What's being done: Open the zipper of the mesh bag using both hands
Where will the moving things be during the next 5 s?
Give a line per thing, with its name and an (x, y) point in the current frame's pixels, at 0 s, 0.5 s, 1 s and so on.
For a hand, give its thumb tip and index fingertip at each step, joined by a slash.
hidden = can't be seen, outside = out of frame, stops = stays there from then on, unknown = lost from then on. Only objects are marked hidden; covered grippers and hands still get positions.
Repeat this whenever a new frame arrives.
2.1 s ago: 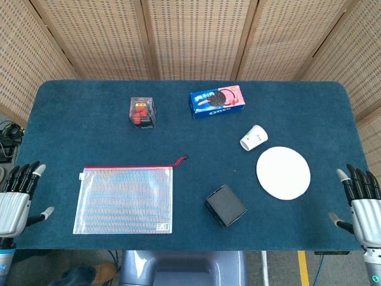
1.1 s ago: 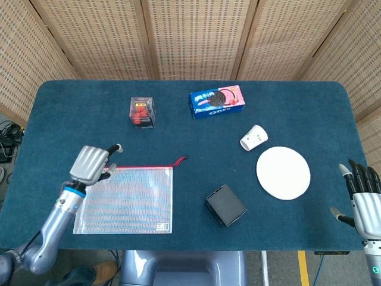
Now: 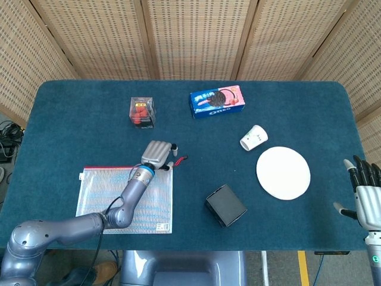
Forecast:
mesh bag with red zipper: (125, 200) (125, 200) (125, 200) (126, 200) (127, 200) (127, 200) (127, 200) (127, 200) (127, 200) (130, 198) (142, 190)
left hand: (172, 163)/(176, 155) (176, 163)/(179, 156) (178, 163)/(181, 156) (180, 163)/(182, 158) (182, 164)/(185, 159) (184, 166)/(187, 161) (185, 168)/(186, 164) (184, 168)/(186, 164) (183, 165)/(185, 162) (180, 159)/(182, 156) (181, 150)/(183, 148)
right hand: (335, 204)/(345, 160) (336, 204)/(347, 160) (337, 203)/(349, 160) (337, 203)/(348, 160) (336, 204)/(348, 160) (336, 204)/(347, 160) (335, 204)/(346, 160) (334, 205)/(345, 161) (332, 205)/(341, 161) (313, 199)/(318, 157) (265, 179)/(261, 147)

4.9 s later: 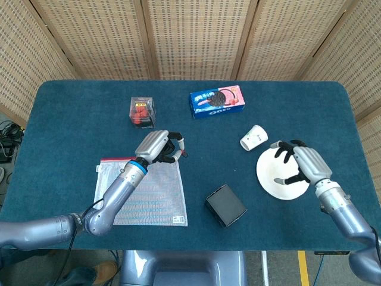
mesh bag with red zipper: (140, 191) (150, 185) (151, 185) (153, 186) (155, 184) (158, 182) (159, 179) (164, 177) (169, 173) (172, 165) (174, 157)
left hand: (180, 152)/(182, 150) (182, 146)/(184, 144) (183, 147)/(185, 144) (186, 148)/(189, 145) (186, 149)/(189, 145) (185, 148)/(188, 144) (180, 144)/(182, 142) (172, 142)/(175, 139) (164, 139)/(166, 136) (143, 133)/(146, 130) (122, 128)/(124, 125)
right hand: (275, 180)/(271, 147) (228, 175)/(225, 149) (195, 174)/(196, 156) (186, 168)/(190, 151) (185, 161)/(188, 151) (189, 156)/(191, 151) (191, 154)/(193, 150) (192, 150)/(193, 146) (194, 143)/(195, 139) (202, 136)/(203, 132) (211, 134)/(213, 125)

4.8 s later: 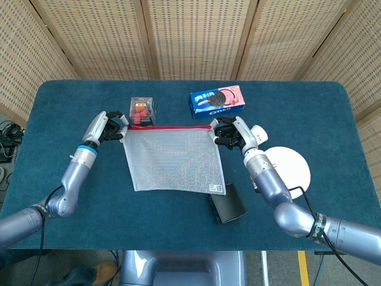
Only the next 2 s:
mesh bag with red zipper: (173, 159) (175, 155) (171, 157) (164, 164) (164, 164)
left hand: (126, 128)/(127, 125) (117, 128)/(119, 125) (110, 131)/(106, 111) (84, 149)/(74, 105) (50, 170)/(42, 126)
right hand: (210, 132)/(211, 127) (212, 137)/(215, 122) (218, 143)/(226, 113) (250, 158)/(256, 114) (287, 172)/(284, 127)

